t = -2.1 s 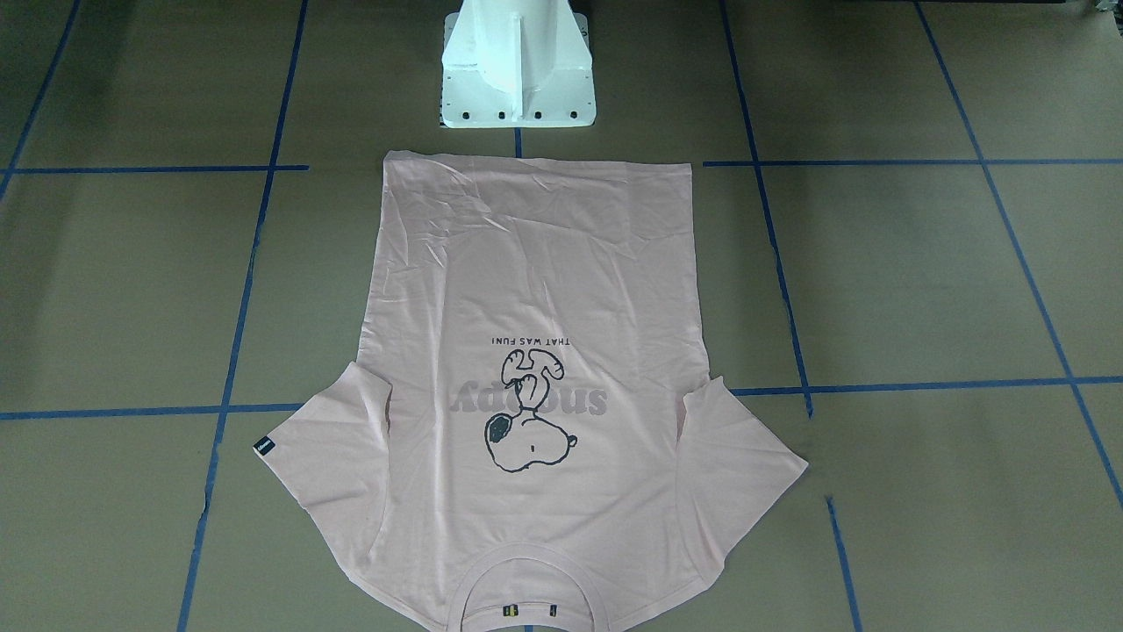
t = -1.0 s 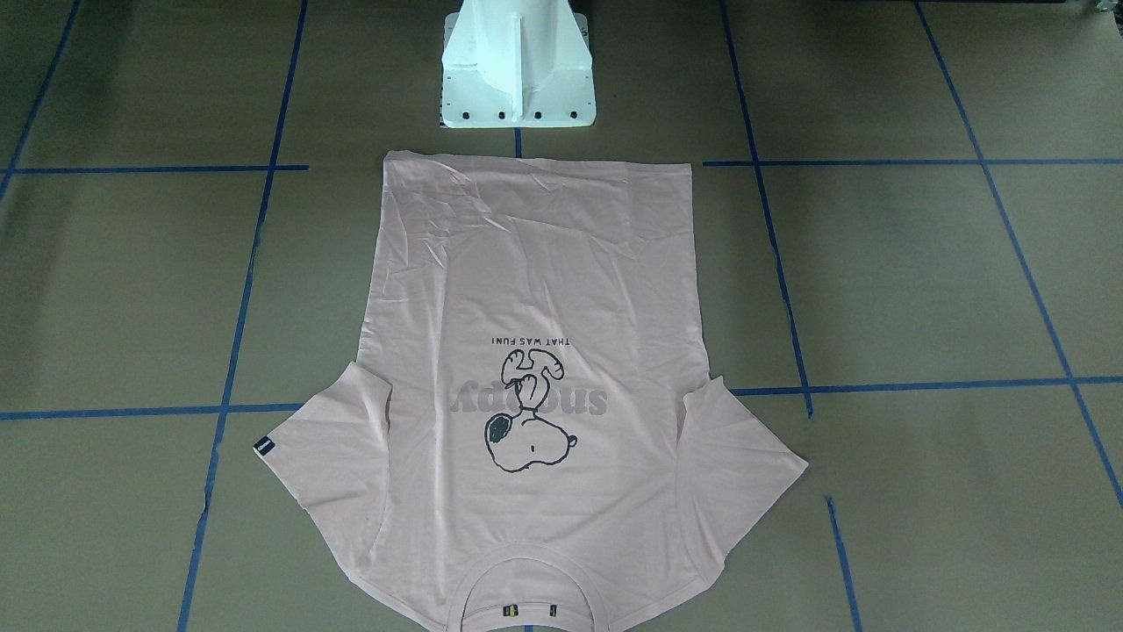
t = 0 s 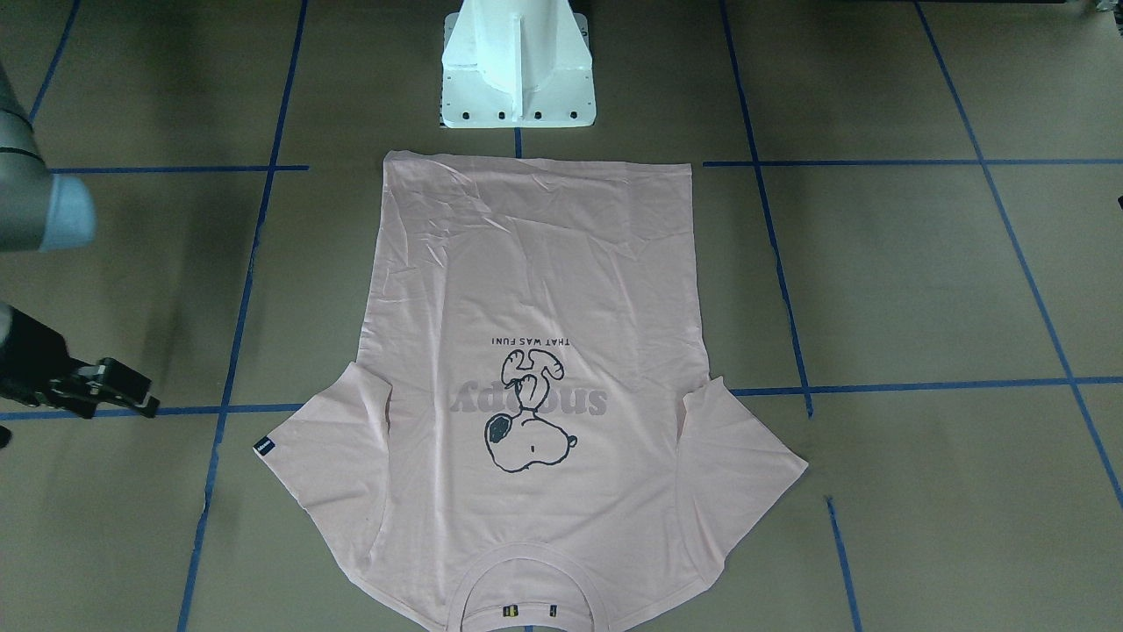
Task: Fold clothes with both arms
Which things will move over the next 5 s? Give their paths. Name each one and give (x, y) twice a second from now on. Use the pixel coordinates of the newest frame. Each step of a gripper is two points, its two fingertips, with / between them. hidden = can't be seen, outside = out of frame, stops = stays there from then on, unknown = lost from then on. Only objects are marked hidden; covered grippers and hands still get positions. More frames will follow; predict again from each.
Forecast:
robot's right gripper: (146, 409)/(85, 412) (281, 445)/(226, 439) (298, 461)/(250, 454) (295, 462)/(254, 454) (289, 460)/(249, 452) (282, 459)/(249, 451) (272, 454)/(270, 454) (326, 443)/(324, 442) (389, 456)/(387, 455) (401, 484)/(398, 483) (408, 491)/(371, 486)

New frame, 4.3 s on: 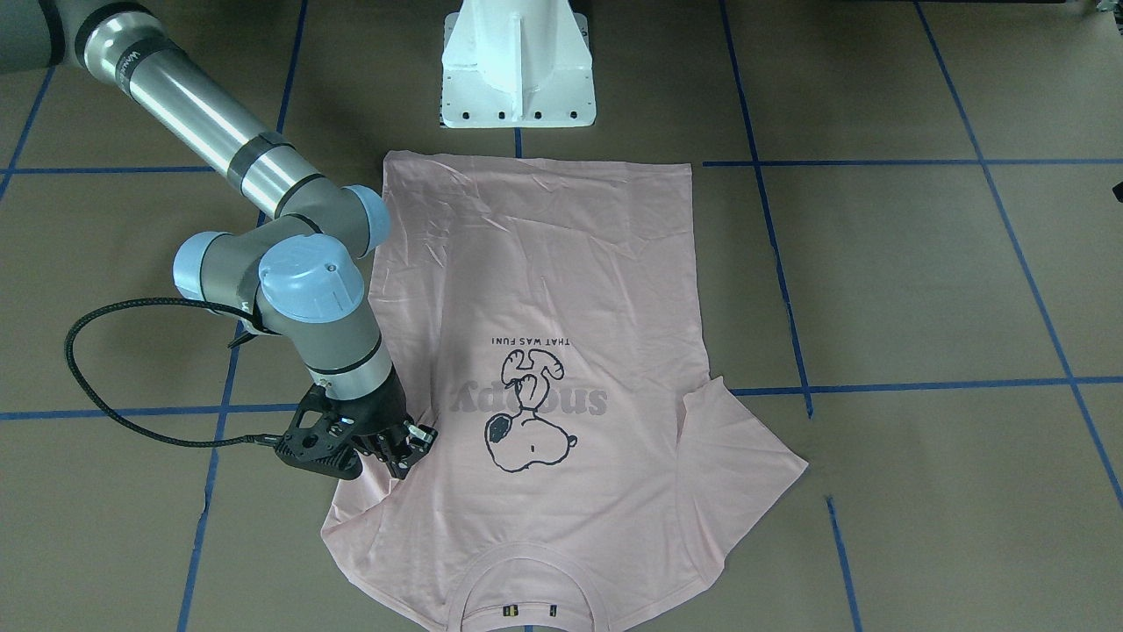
robot's left gripper: outside/(1121, 203) outside/(1121, 203) outside/(1071, 230) (956, 367)/(890, 352) (860, 441)/(797, 439) (843, 477)/(784, 476) (824, 469)/(773, 468) (815, 469)/(778, 468) (793, 471)/(793, 471) (747, 472)/(747, 472) (667, 473)/(666, 473)
robot's right gripper: (404, 473)/(402, 473) (401, 495)/(382, 491) (406, 461)/(343, 456) (330, 396)/(265, 394) (245, 352)/(187, 350) (204, 328)/(151, 330) (195, 323)/(143, 325) (190, 323)/(139, 326) (190, 323)/(138, 326) (194, 320)/(142, 325) (189, 323)/(137, 333)

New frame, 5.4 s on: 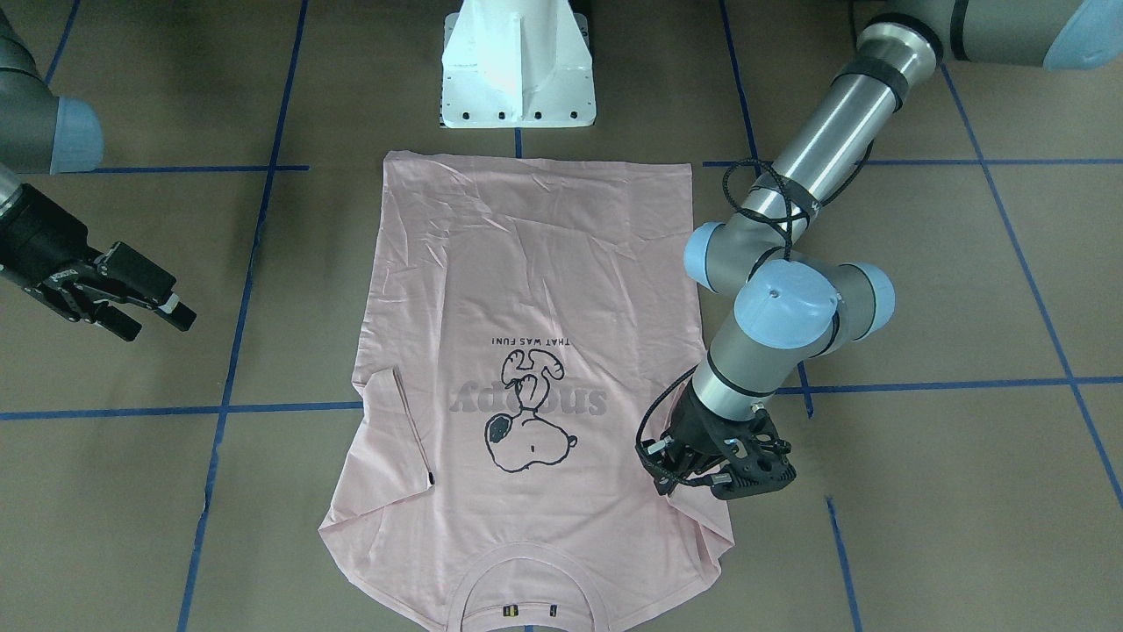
robot's left gripper: (658, 495)/(657, 495) (653, 484)/(631, 486) (667, 382)/(609, 374) (669, 337)/(613, 325) (674, 343)/(619, 333) (675, 345)/(620, 336) (677, 347)/(622, 338) (677, 347)/(623, 339) (678, 345)/(625, 339) (704, 278)/(656, 274) (691, 196)/(648, 202)
robot's right gripper: (191, 325)/(139, 336) (207, 328)/(155, 338) (333, 301)/(290, 298) (408, 216)/(367, 207) (415, 166)/(382, 153) (413, 165)/(383, 153) (404, 172)/(382, 161) (397, 167)/(394, 166) (398, 161)/(397, 160) (395, 145)/(394, 145) (391, 141)/(391, 140)

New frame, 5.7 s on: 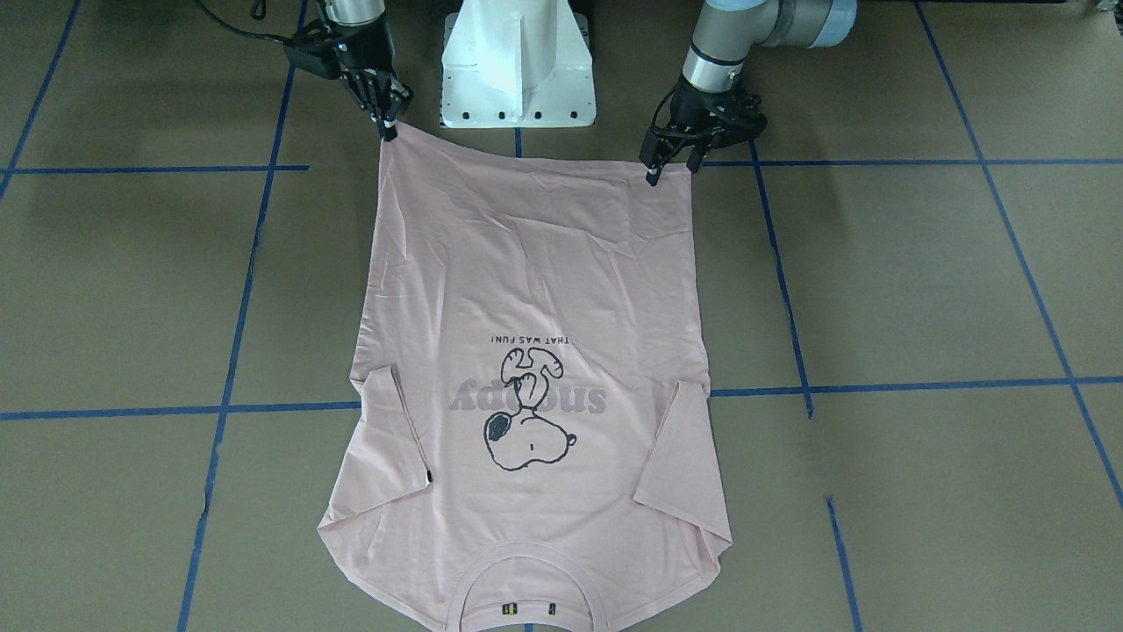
pink Snoopy T-shirt: (530, 399) (530, 397) (530, 396) (529, 394) (528, 389) (530, 355) (532, 374) (535, 393) (537, 412) (538, 420) (540, 428)
robot's left gripper: (691, 177)/(652, 188) (694, 177)/(658, 189) (697, 177)/(662, 189) (679, 179)/(670, 182) (666, 166)/(665, 166) (652, 113)/(651, 113) (647, 122)/(646, 122) (674, 220)/(673, 221) (714, 347)/(713, 347) (750, 429)/(749, 430) (745, 463)/(744, 463)
robot's right gripper: (391, 140)/(390, 140) (390, 140)/(389, 140) (391, 140)/(390, 140) (391, 140)/(391, 140) (392, 139)/(391, 139) (367, 128)/(367, 127) (366, 137)/(365, 137) (388, 231)/(388, 231) (340, 350)/(339, 349) (343, 447)/(342, 446) (347, 478)/(346, 477)

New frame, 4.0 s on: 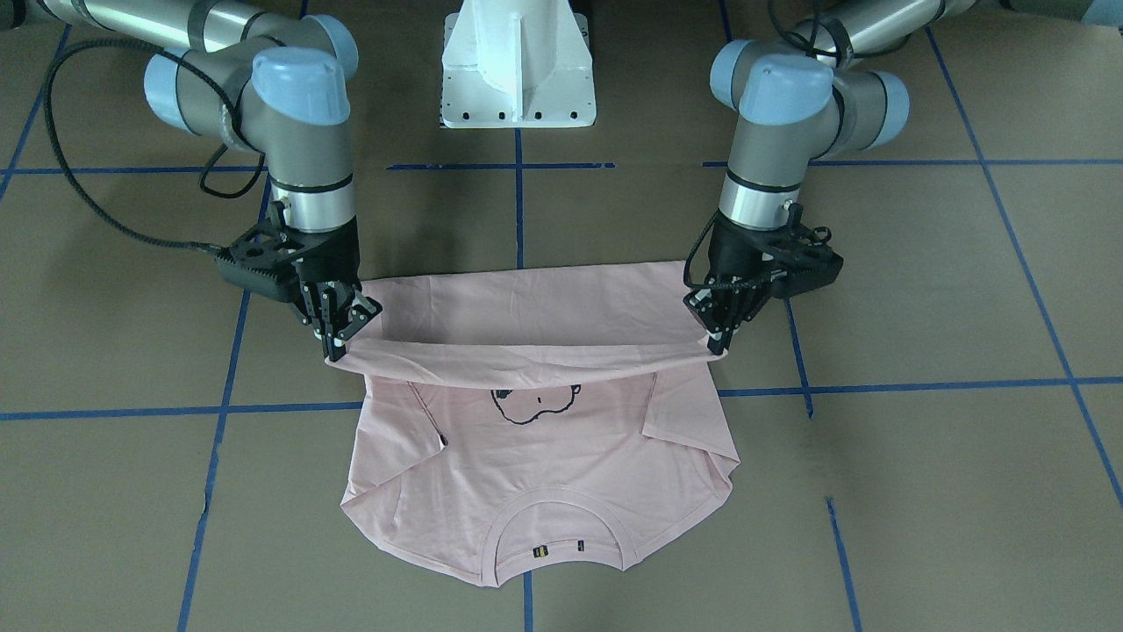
robot's left gripper: (715, 352)/(714, 352) (751, 431)/(750, 432) (744, 464)/(743, 464) (747, 474)/(742, 476) (742, 468)/(726, 472) (733, 445)/(715, 448) stops
robot's right gripper: (339, 354)/(338, 354) (344, 450)/(343, 450) (347, 478)/(346, 478) (362, 486)/(355, 483) (385, 469)/(352, 458) (392, 352)/(334, 340) (396, 313)/(349, 296) (385, 335)/(344, 316) (380, 339)/(352, 326) (381, 335)/(360, 325) (370, 324)/(370, 324)

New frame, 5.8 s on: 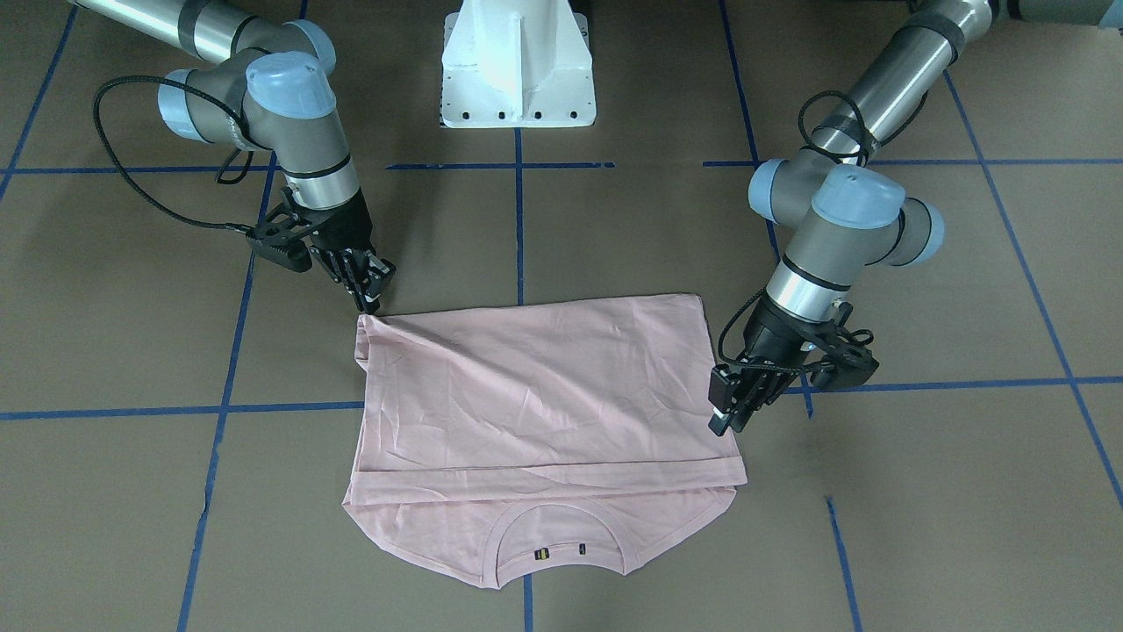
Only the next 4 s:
pink Snoopy T-shirt: (540, 432) (540, 432) (537, 425) (526, 404) (513, 380) (485, 329) (456, 278) (446, 257) (446, 256)
robot's left gripper: (731, 435)/(713, 438) (731, 435)/(713, 438) (730, 435)/(713, 438) (729, 434)/(712, 438) (729, 434)/(712, 437) (717, 426)/(699, 428) (683, 378)/(662, 378) (670, 299)/(646, 301) (641, 267)/(609, 277)
robot's right gripper: (372, 312)/(370, 311) (383, 324)/(356, 312) (375, 328)/(357, 319) (367, 322)/(367, 322) (368, 220)/(367, 220) (369, 86)/(367, 85) (387, 92)/(353, 80) (381, 168)/(327, 154) (351, 218)/(289, 205)

